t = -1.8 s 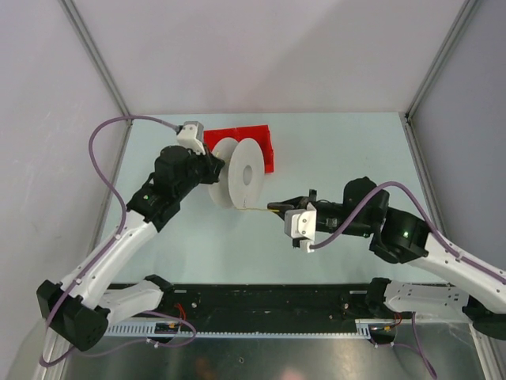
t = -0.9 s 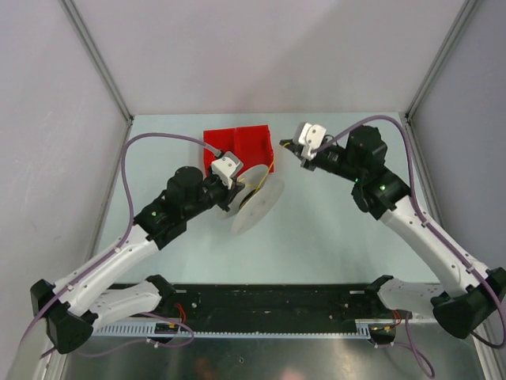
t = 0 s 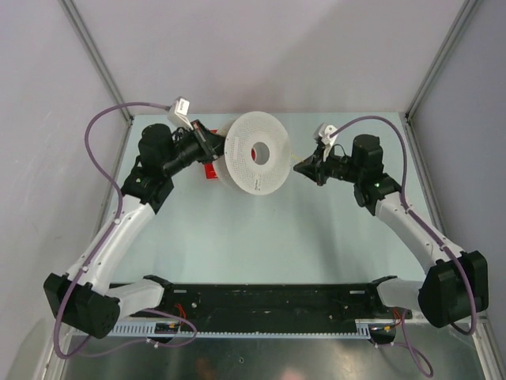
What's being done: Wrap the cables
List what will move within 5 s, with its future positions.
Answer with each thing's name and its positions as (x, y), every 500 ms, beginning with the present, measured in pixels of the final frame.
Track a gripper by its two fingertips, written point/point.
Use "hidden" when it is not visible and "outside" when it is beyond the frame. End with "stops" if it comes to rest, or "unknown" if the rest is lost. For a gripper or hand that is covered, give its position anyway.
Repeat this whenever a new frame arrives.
white perforated spool: (251, 154) (254, 143) (253, 149) (251, 155) (250, 158) (250, 160) (251, 161) (253, 160) (254, 159) (257, 158) (261, 161)
thin yellow cable: (291, 158) hidden (300, 164) (304, 171) (304, 174) (303, 176) (302, 178) (301, 180) (303, 179) (305, 175) (308, 177)
robot's left gripper: (234, 140)/(234, 140) (235, 127)/(235, 127) (237, 129)/(237, 129) (238, 135)/(238, 135) (239, 137)/(239, 137) (239, 139)/(239, 139) (239, 140)/(239, 140) (243, 140)/(243, 140) (244, 140)/(244, 140) (244, 137)/(244, 137) (249, 141)/(249, 141)
robot's right gripper: (294, 167)/(294, 167) (290, 167)/(290, 167) (298, 171)/(306, 157) (306, 190)/(318, 162) (315, 189)/(324, 164) (304, 186)/(307, 172) (305, 178)/(305, 176) (305, 180)/(306, 178) (306, 178)/(306, 178) (320, 181)/(324, 162) (310, 184)/(312, 165)

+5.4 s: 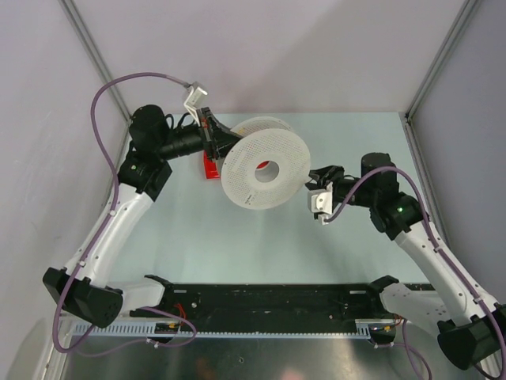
white perforated spool: (263, 162) (263, 142) (299, 130) (313, 125) (324, 126) (326, 128) (317, 120) (307, 117) (300, 119) stops
thin yellow cable: hidden (302, 179) (292, 164) hidden hidden hidden hidden (299, 124) hidden hidden hidden
red two-compartment bin: (239, 151) (239, 151) (239, 151) (239, 151) (239, 151) (238, 151) (237, 151) (235, 151) (230, 151) (225, 153) (225, 154)
robot's left gripper: (251, 141)/(251, 141) (248, 125)/(248, 125) (280, 119)/(280, 119) (295, 118)/(295, 118) (309, 125)/(309, 125) (312, 132)/(312, 132) (305, 130)/(306, 129) (302, 141)/(307, 136) (293, 150)/(299, 144) (288, 152)/(298, 147) (283, 148)/(295, 145)
robot's right gripper: (305, 183)/(305, 173) (304, 184)/(304, 184) (287, 168)/(287, 168) (307, 140)/(307, 140) (319, 145)/(319, 145) (320, 143)/(320, 143) (318, 133)/(318, 133) (317, 124)/(317, 124) (309, 127)/(309, 127) (314, 127)/(314, 127) (314, 129)/(314, 129)

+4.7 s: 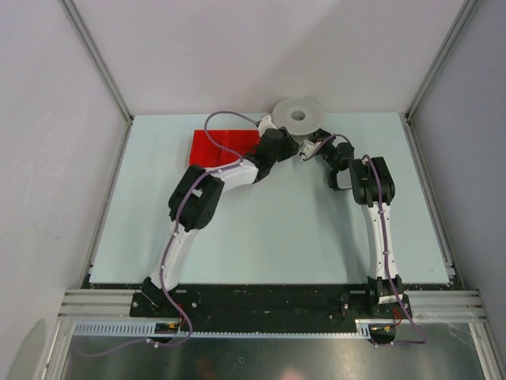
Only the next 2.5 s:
robot's left gripper: (287, 149)/(298, 145) (282, 145)/(294, 142) (279, 133)/(293, 130) (261, 105)/(287, 109) (181, 111)/(205, 110) (177, 165)/(204, 170)
robot's right gripper: (315, 127)/(315, 127) (313, 132)/(314, 131) (317, 143)/(318, 139) (328, 138)/(341, 121) (340, 124)/(366, 103) (340, 176)/(365, 168)

